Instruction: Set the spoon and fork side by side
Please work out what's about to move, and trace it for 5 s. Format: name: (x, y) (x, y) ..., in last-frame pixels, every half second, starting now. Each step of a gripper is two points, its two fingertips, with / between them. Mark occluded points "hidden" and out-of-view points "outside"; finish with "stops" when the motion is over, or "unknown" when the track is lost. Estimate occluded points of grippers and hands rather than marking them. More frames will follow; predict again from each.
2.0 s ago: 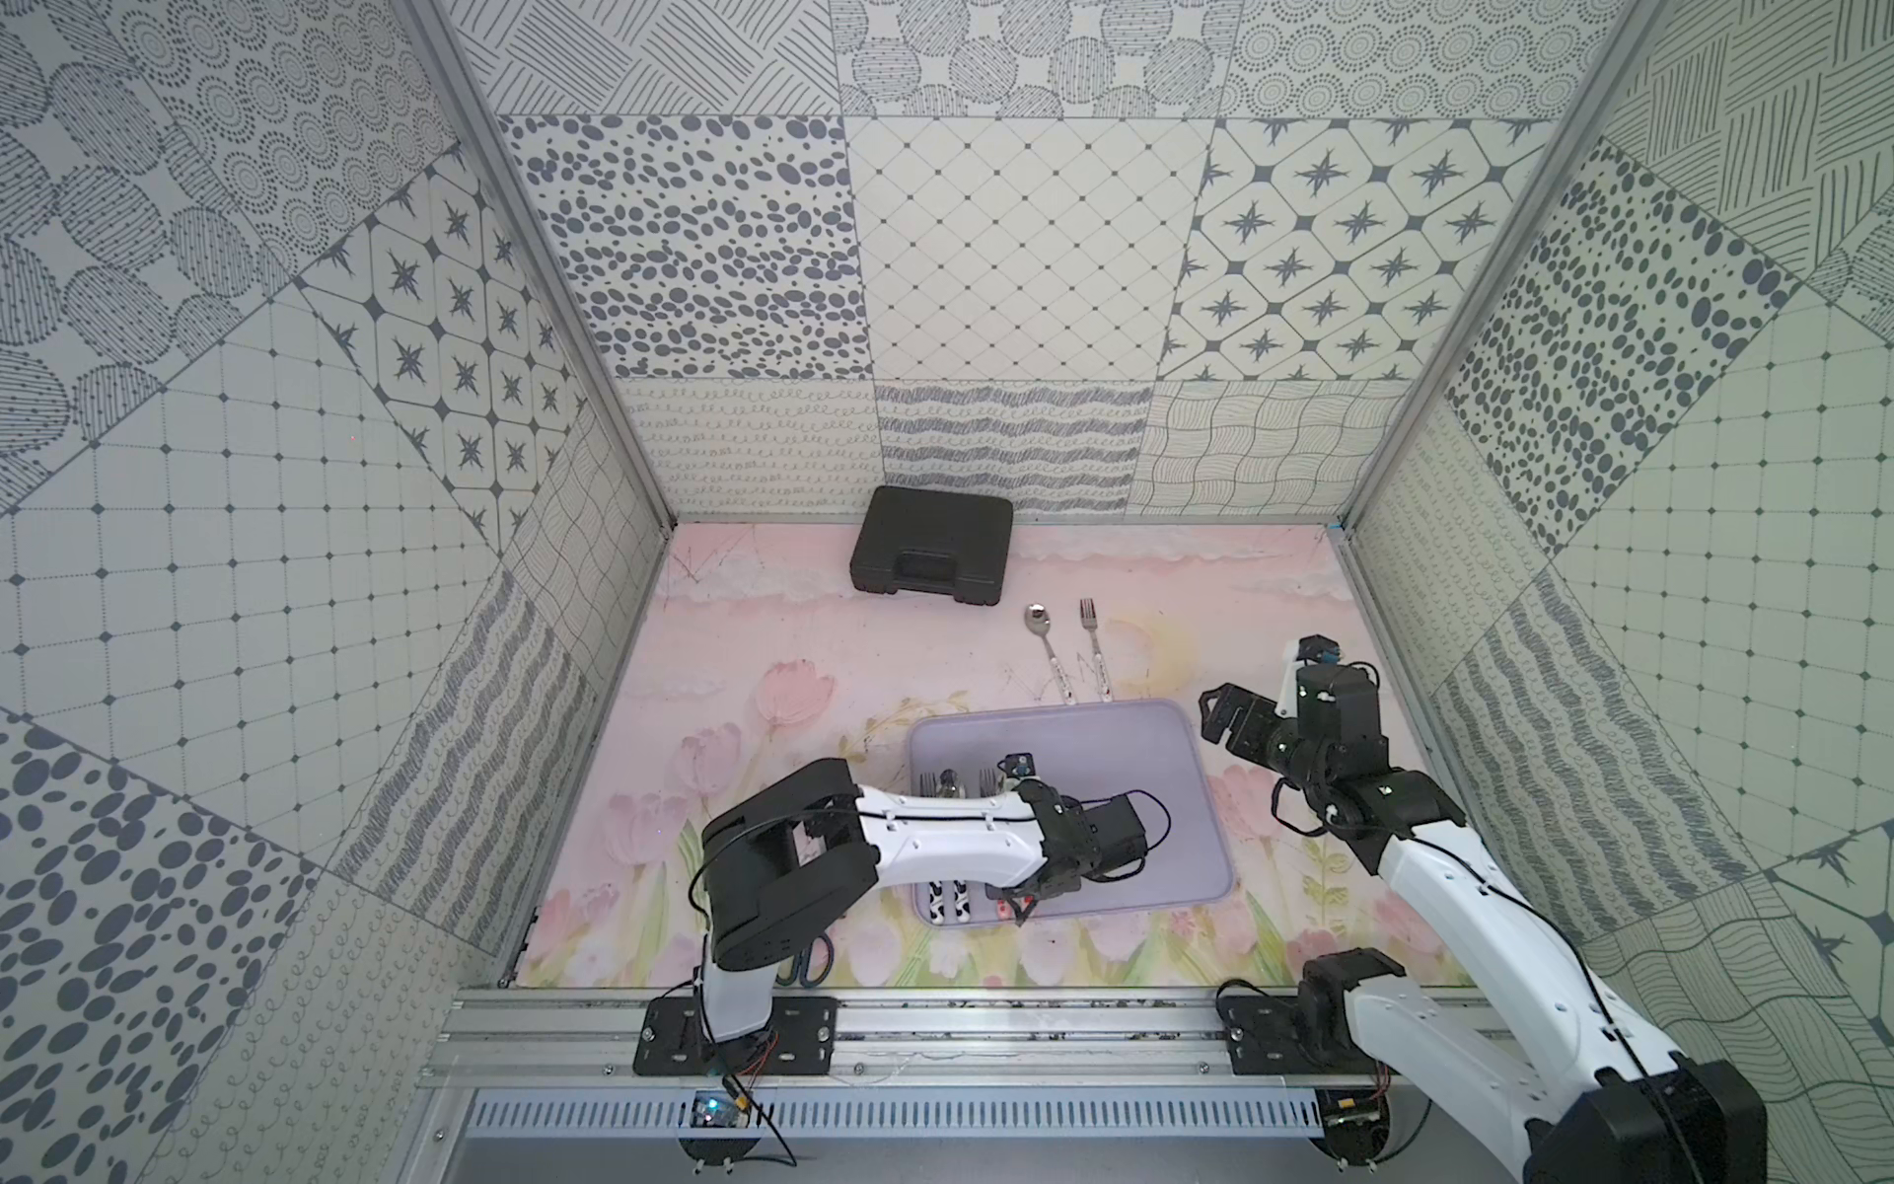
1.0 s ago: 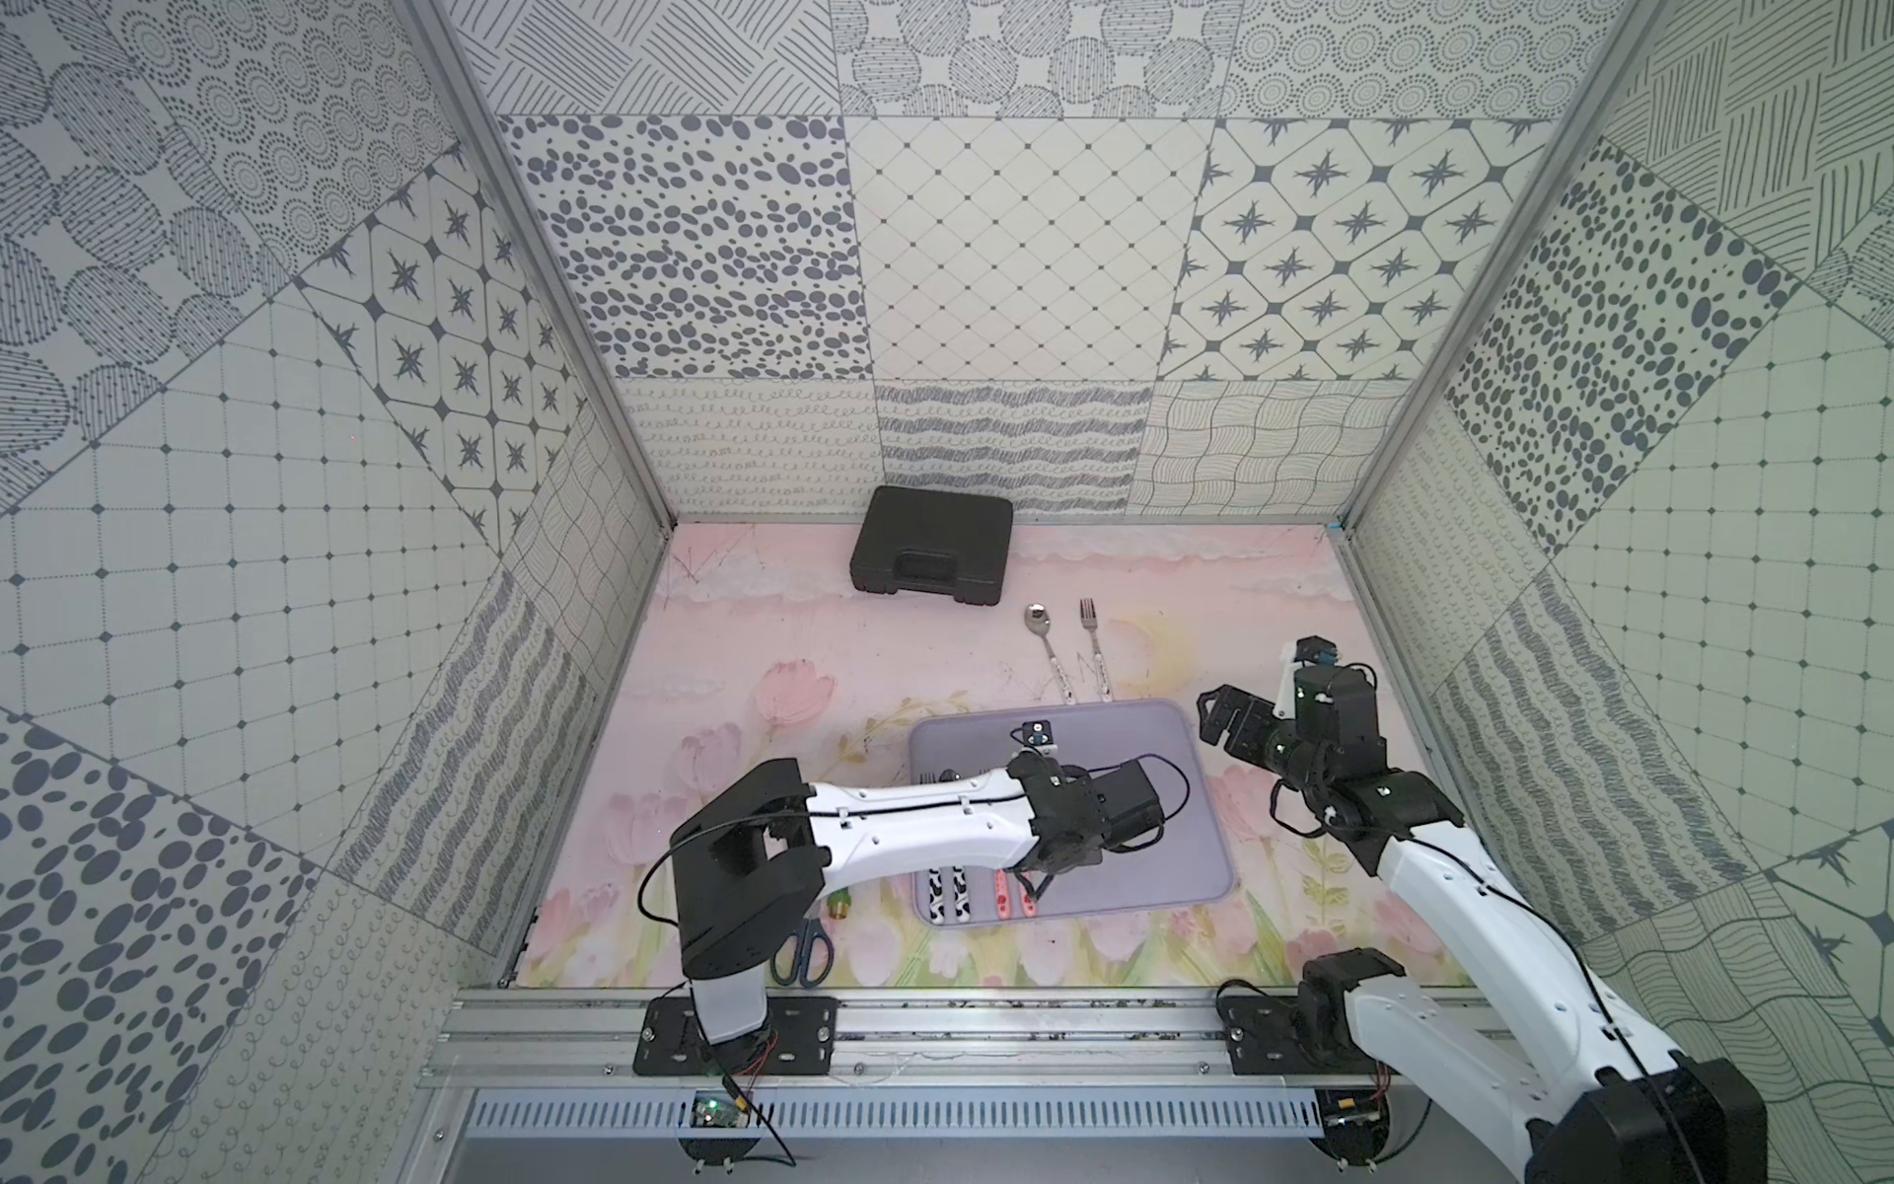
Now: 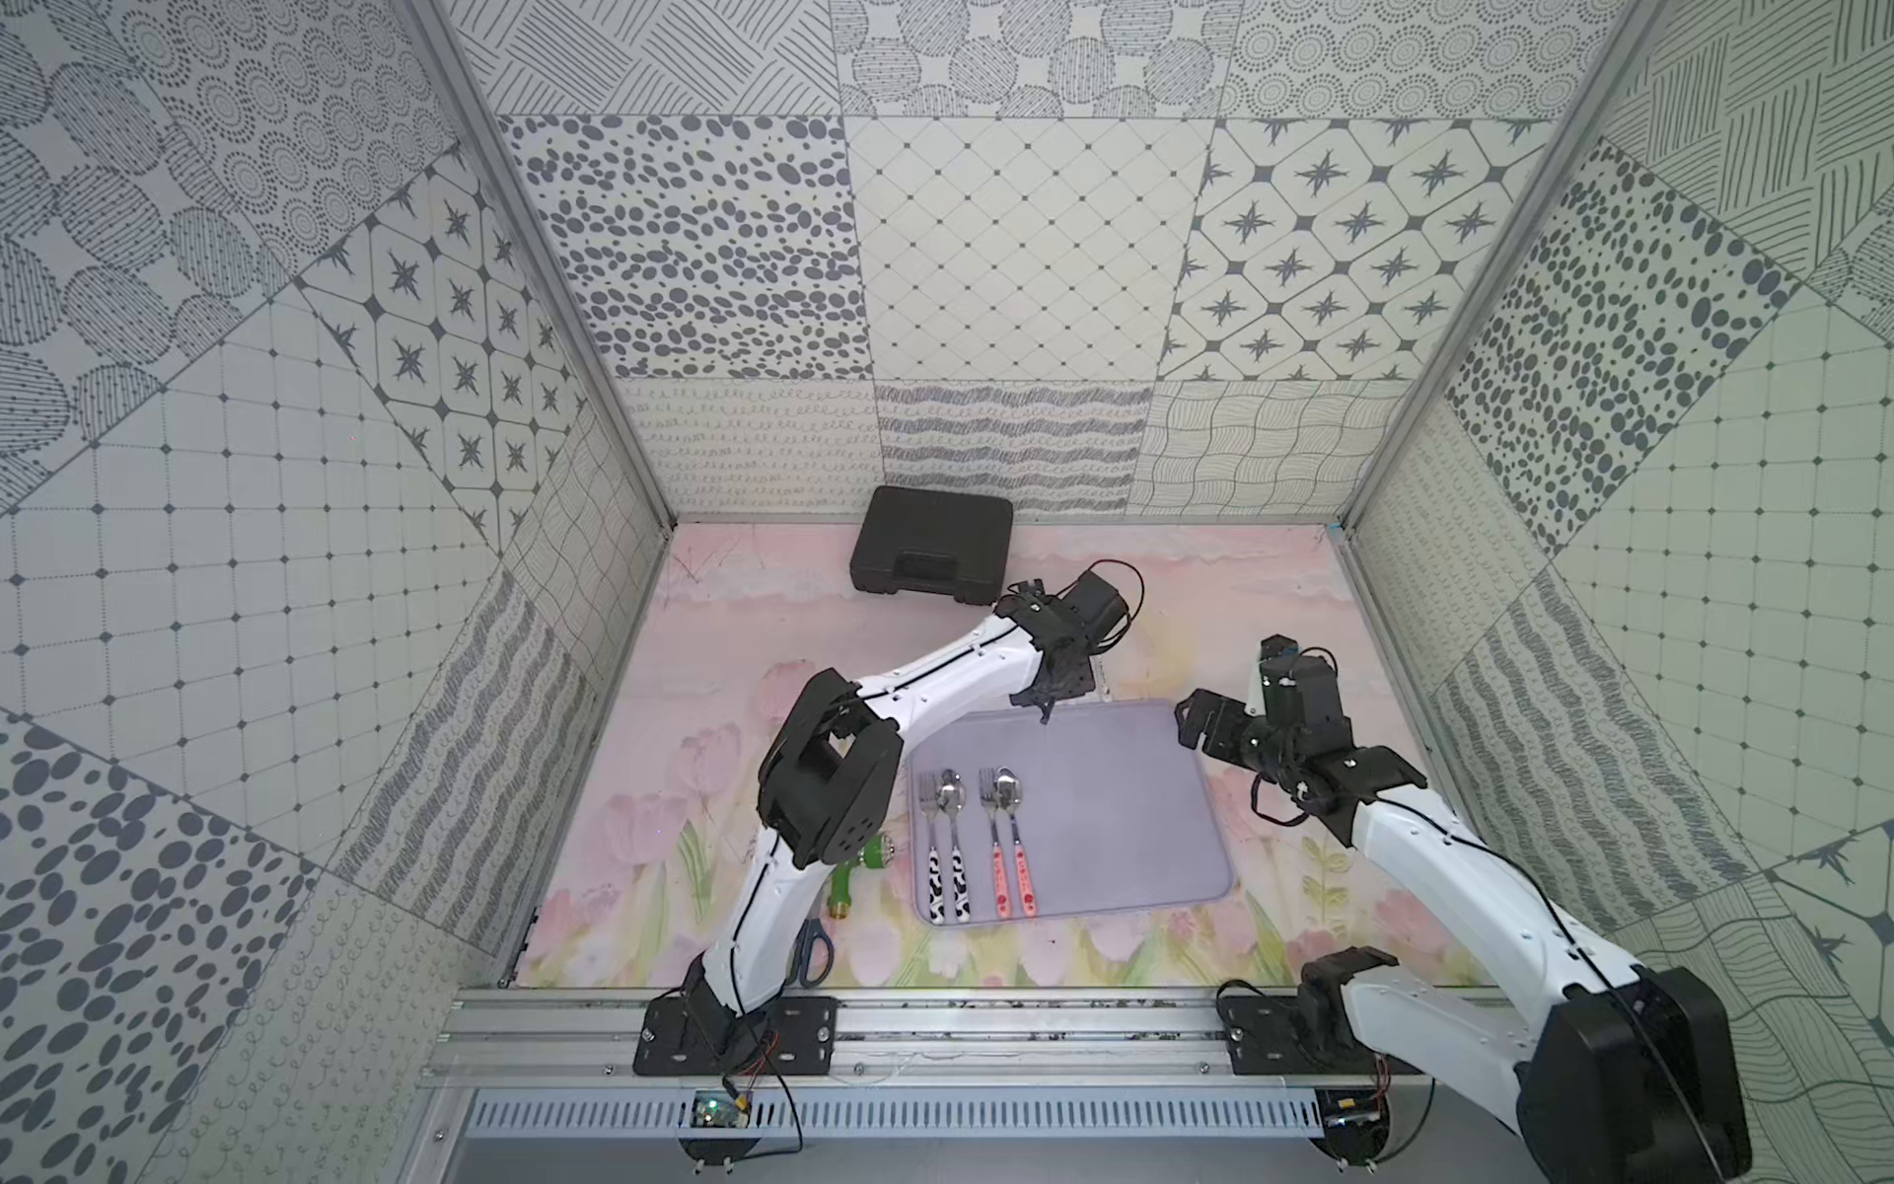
white-handled fork: (1095, 648) (1095, 648) (1095, 648) (1095, 648) (1098, 648) (1102, 640) (1106, 680) (1110, 767) (1089, 817) (1073, 831) (1065, 835)
robot's left gripper: (1039, 680)/(1064, 676) (1016, 664)/(1040, 660) (955, 665)/(979, 658) (911, 704)/(952, 694) (893, 719)/(943, 708) (877, 726)/(934, 711) (866, 725)/(930, 708) stops
robot's right gripper: (1175, 709)/(1239, 731) (1123, 685)/(1172, 694) (1091, 665)/(1124, 667) (1090, 670)/(1113, 670) (1098, 668)/(1106, 668) (1097, 660)/(1106, 660) (1107, 695)/(1117, 695) (1109, 789)/(1120, 789) (1083, 841)/(1093, 840) (1069, 860)/(1079, 860) (1063, 866)/(1074, 865)

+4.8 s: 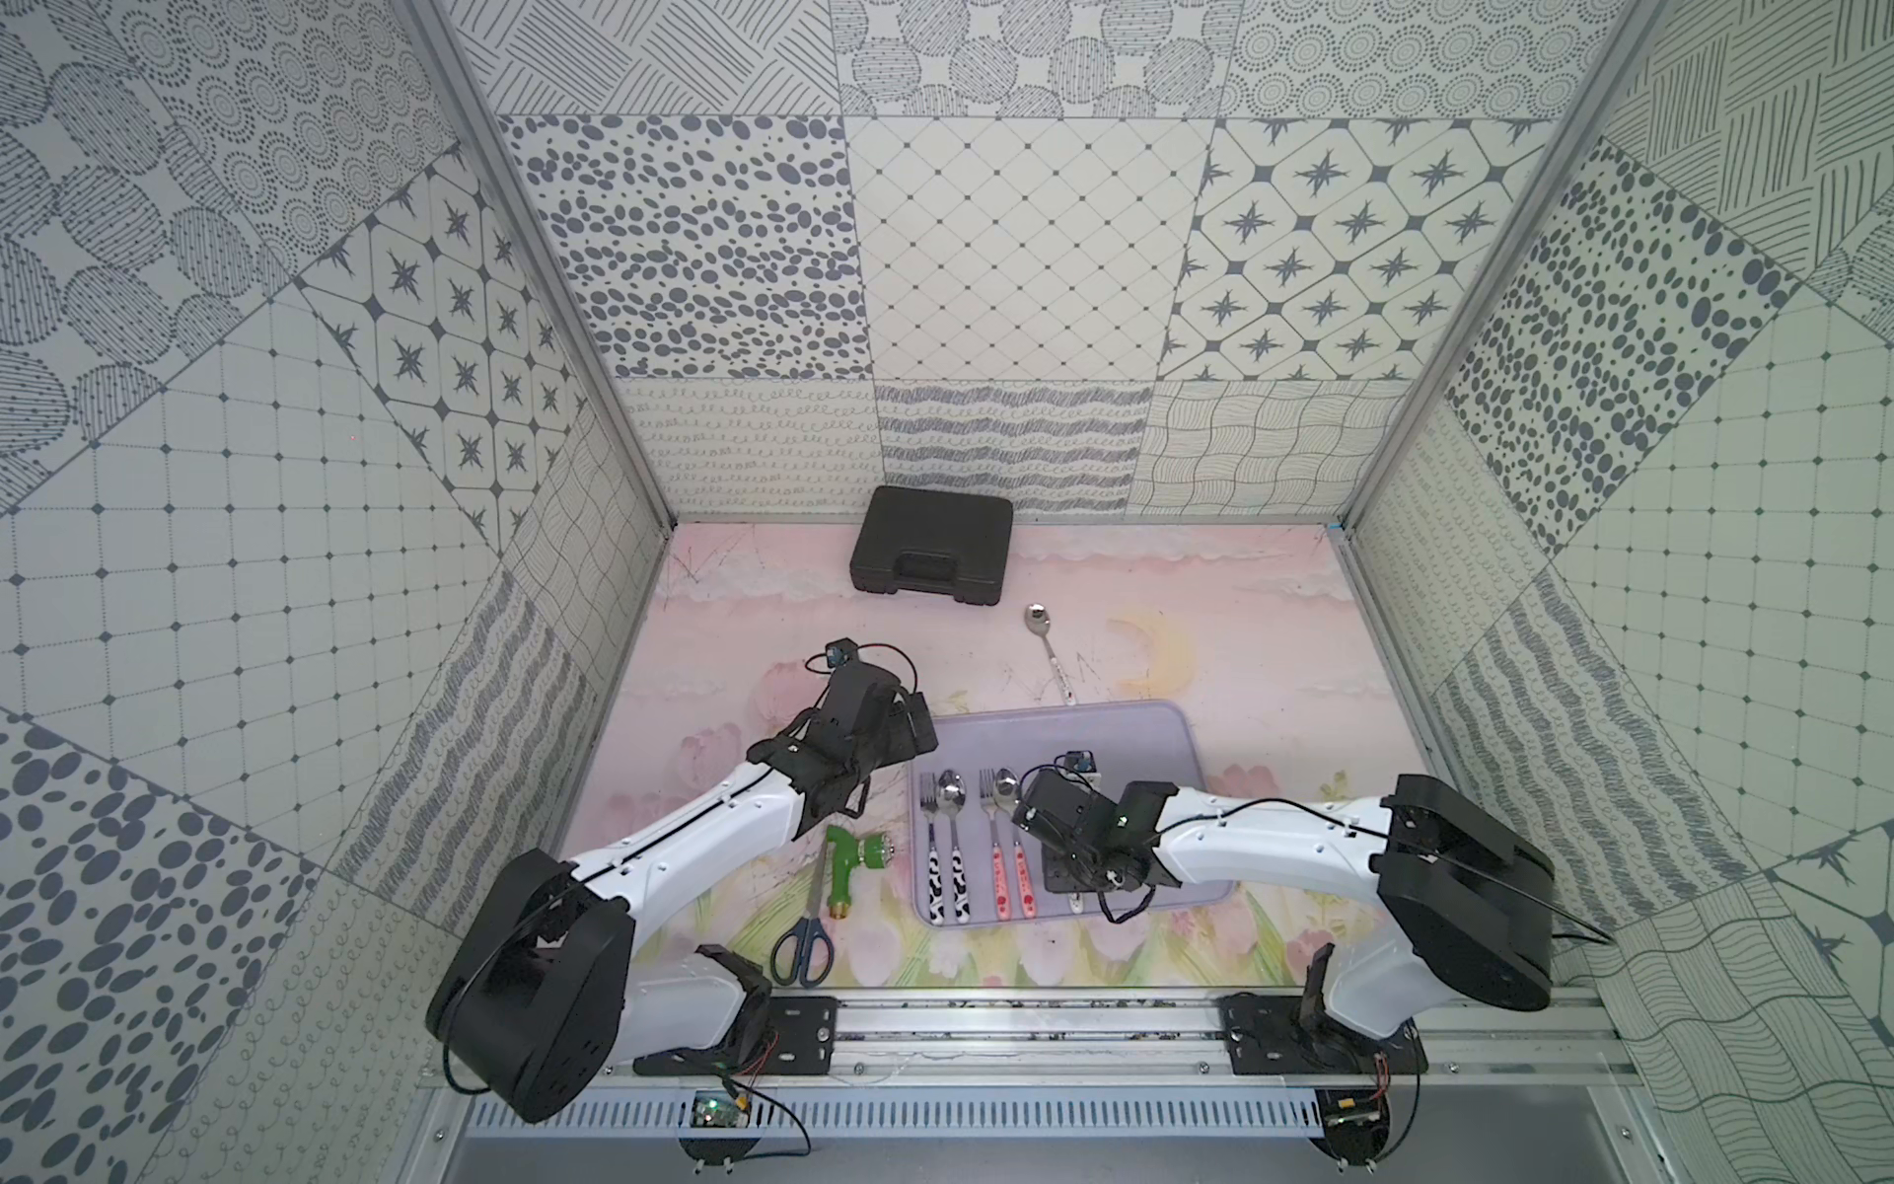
robot's right gripper: (1064, 866)/(1074, 866) (1054, 864)/(1081, 864) (1062, 835)/(1107, 835) (1079, 742)/(1126, 743) (1067, 676)/(1108, 677) (1051, 665)/(1086, 664) (1052, 671)/(1077, 670) (1060, 673)/(1073, 673) (1061, 672)/(1070, 671) (1065, 666)/(1075, 665) (1081, 658)/(1090, 657)

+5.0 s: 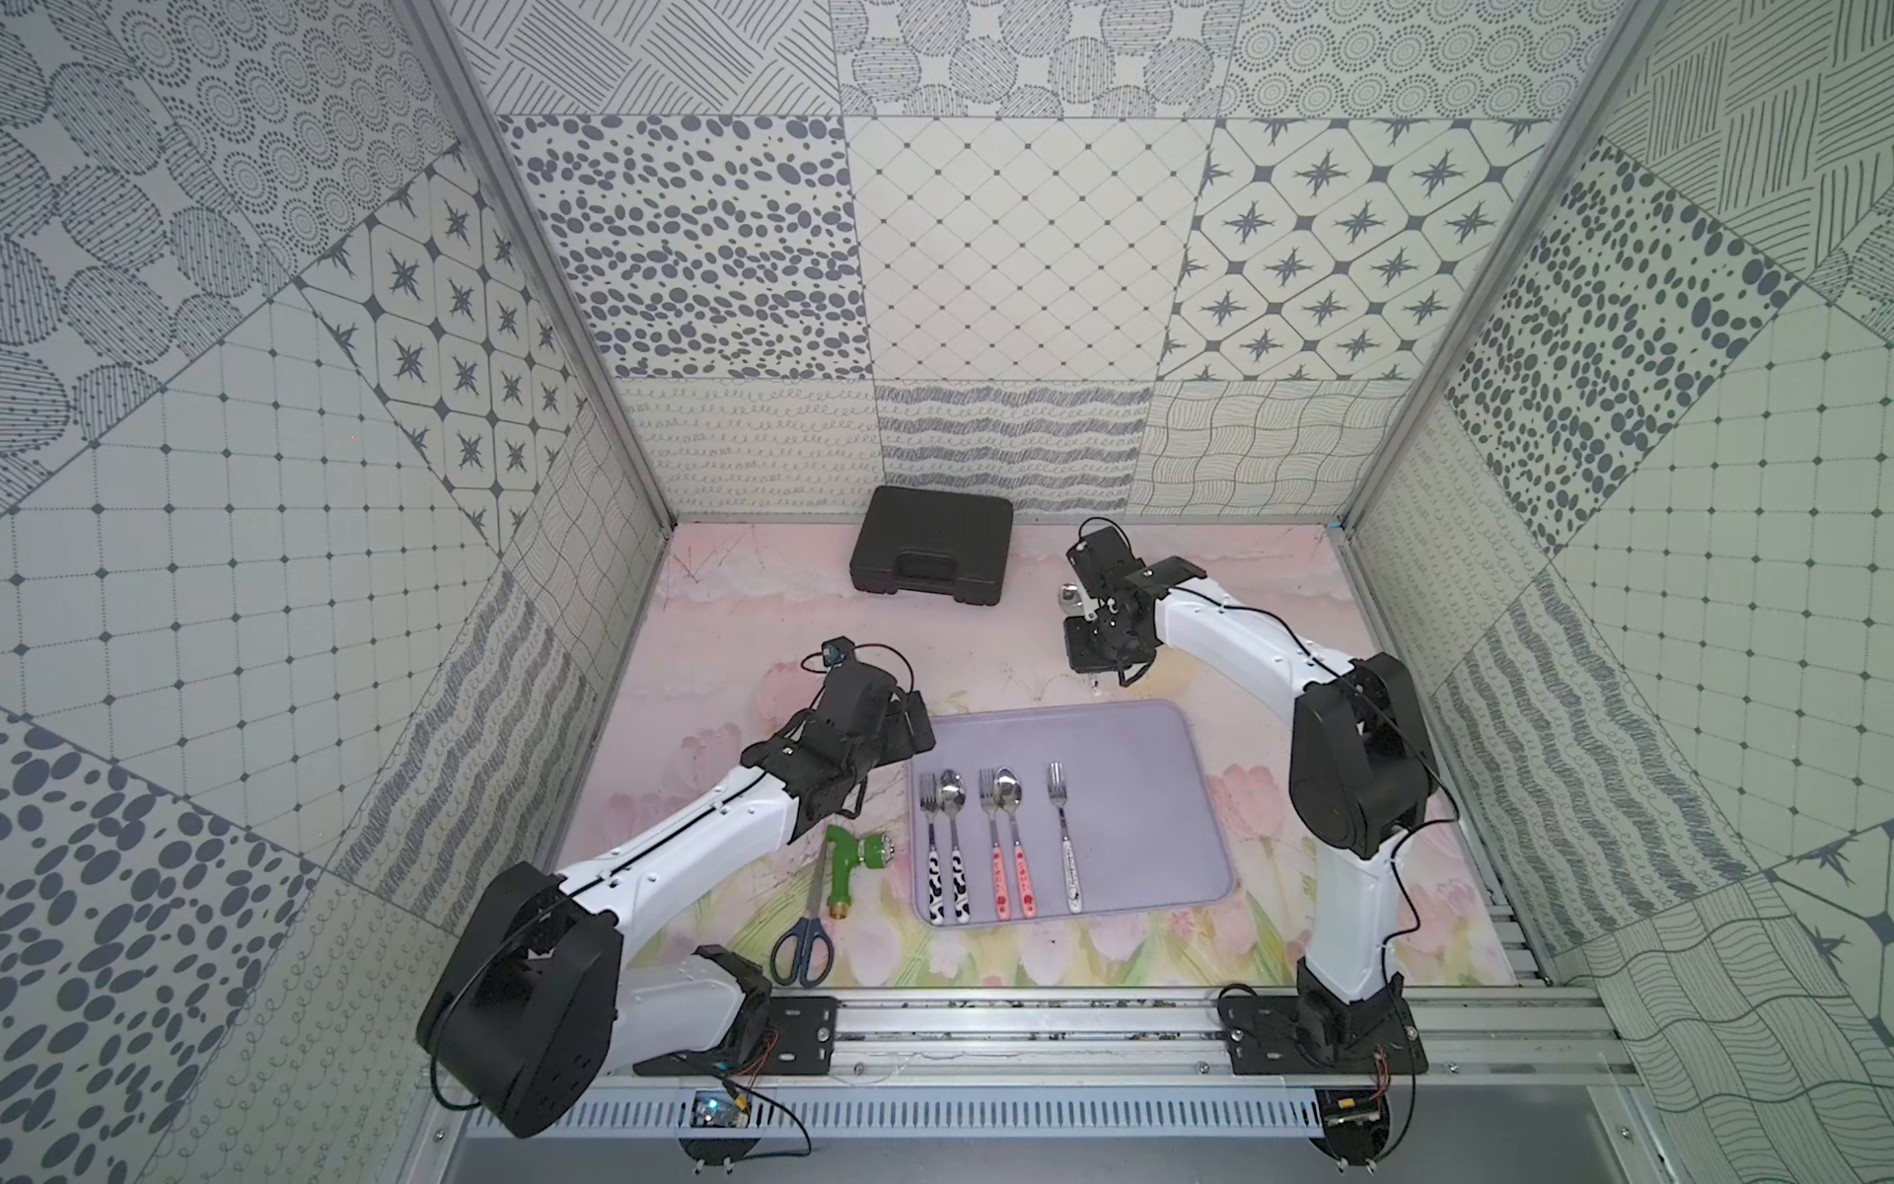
white-handled spoon: (1080, 636) (1104, 687) (1118, 762) (1111, 813) (1101, 835) stops
robot's right gripper: (1083, 661)/(1092, 660) (1105, 713)/(1116, 713) (1121, 792)/(1132, 791) (1111, 853)/(1122, 852) (1099, 867)/(1109, 867) (1093, 868)/(1104, 868) (1090, 865)/(1100, 865) (1092, 866)/(1102, 866) (1089, 866)/(1099, 867) (1085, 871)/(1105, 872) (1090, 855)/(1140, 854)

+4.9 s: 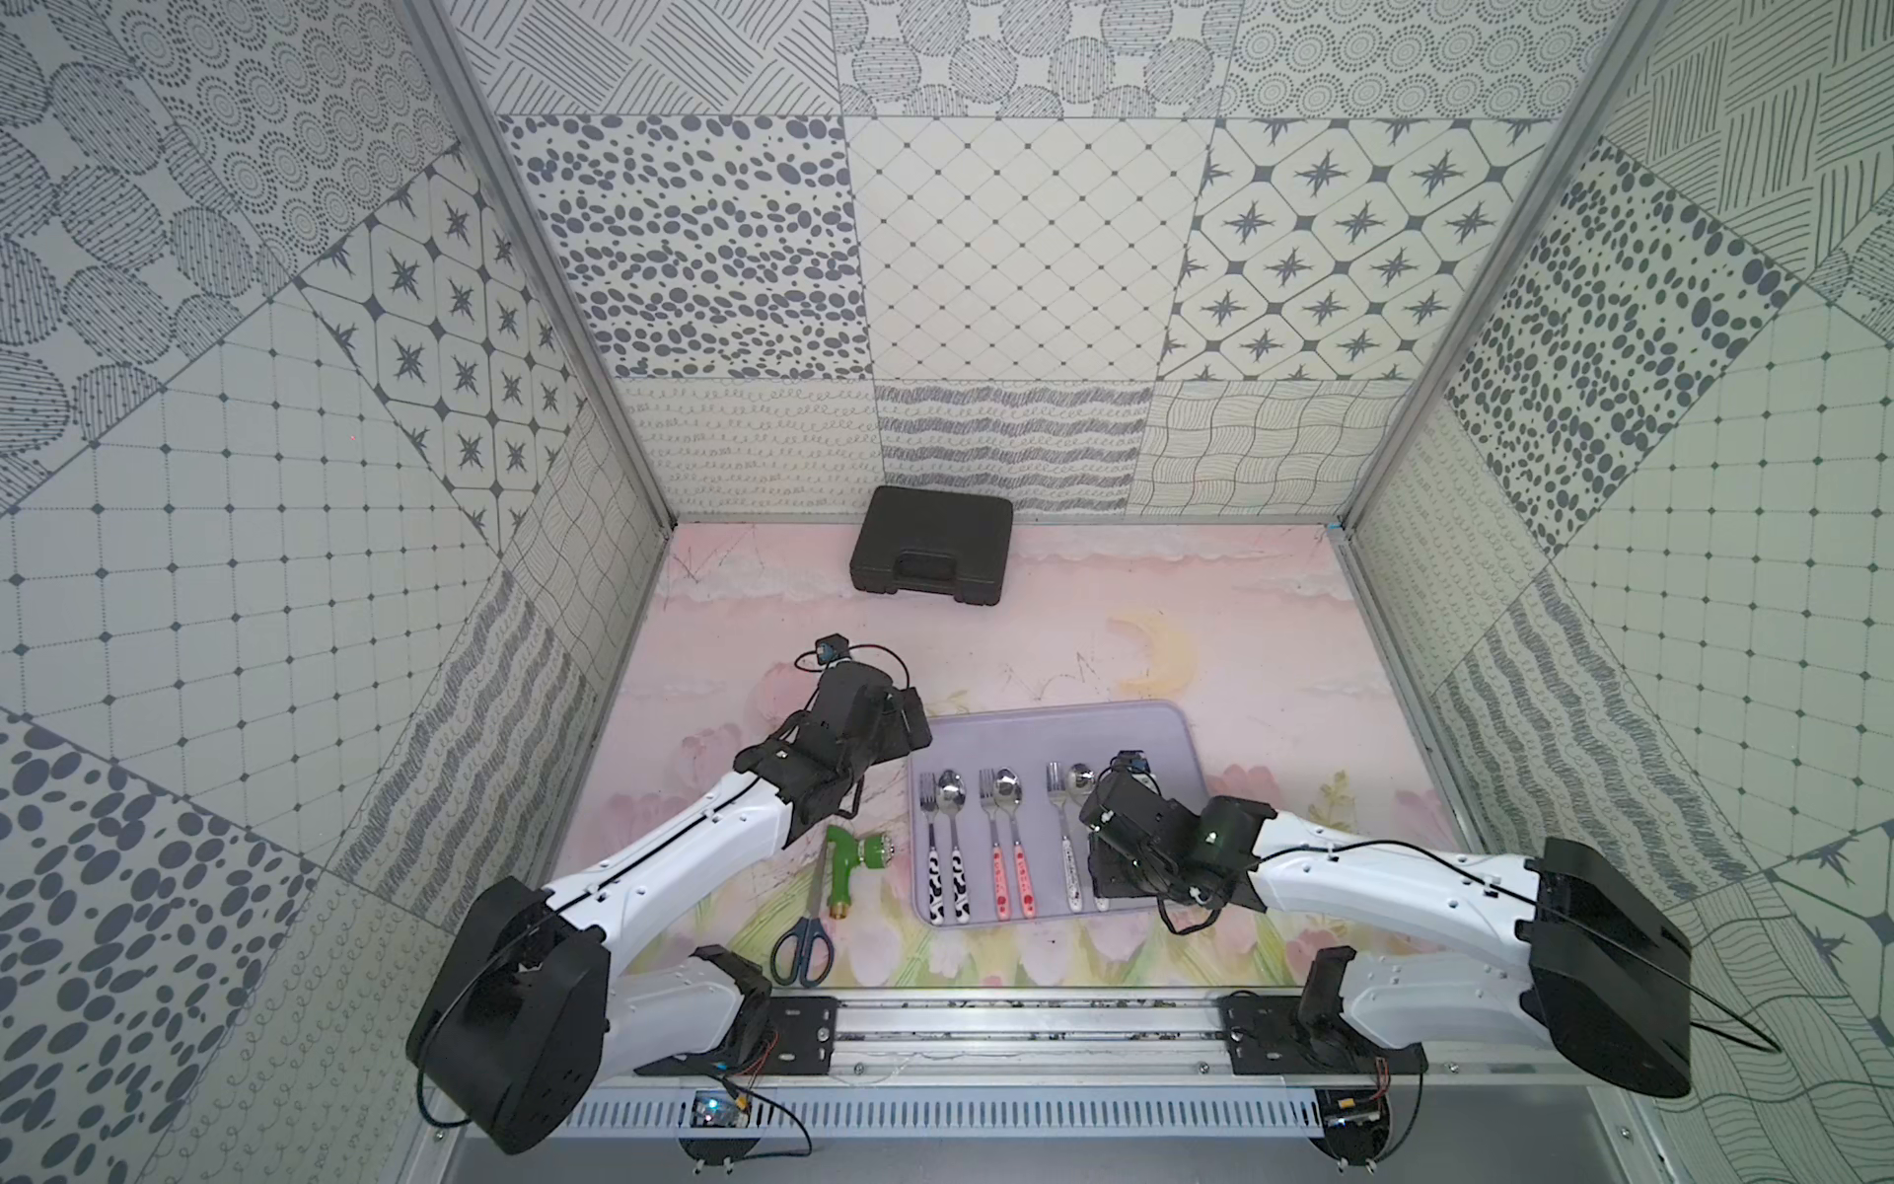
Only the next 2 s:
robot's left gripper: (848, 716)/(915, 697) (832, 715)/(901, 695) (782, 708)/(856, 687) (731, 722)/(803, 703) (756, 706)/(824, 700)
robot's right gripper: (1090, 863)/(1135, 862) (1134, 764)/(1210, 769) (1247, 696)/(1322, 721) (1263, 681)/(1337, 705) (1224, 674)/(1293, 684)

